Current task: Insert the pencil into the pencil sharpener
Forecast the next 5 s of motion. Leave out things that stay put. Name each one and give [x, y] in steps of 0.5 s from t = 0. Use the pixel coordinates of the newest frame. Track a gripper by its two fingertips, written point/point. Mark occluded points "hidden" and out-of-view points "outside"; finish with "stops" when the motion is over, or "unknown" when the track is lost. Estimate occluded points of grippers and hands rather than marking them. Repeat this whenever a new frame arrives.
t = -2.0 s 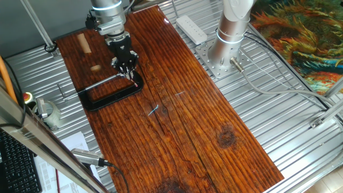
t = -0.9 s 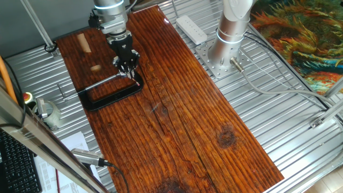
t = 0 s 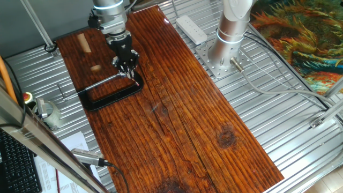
red pencil with pink eraser: [132, 77] [134, 82] stops
gripper: [131, 78]/[130, 78] [131, 77]/[127, 79] [129, 81]/[125, 83] [130, 81]/[126, 83] [128, 82]/[128, 83] [128, 84]/[127, 84] [132, 81]/[128, 83] [135, 82]/[131, 83] [135, 83]/[131, 85] stops

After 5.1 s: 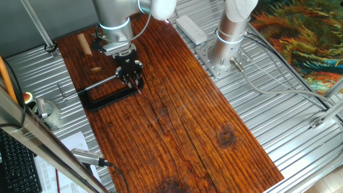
red pencil with pink eraser: [135, 85] [134, 85] [133, 84] [133, 82] [133, 80] [133, 77] [133, 74] stops
gripper: [135, 85]/[131, 87] [135, 87]/[131, 88] [134, 86]/[133, 87] [134, 85]/[133, 86] [134, 83]/[133, 84] [134, 80]/[133, 80] [134, 79]/[133, 79] stops

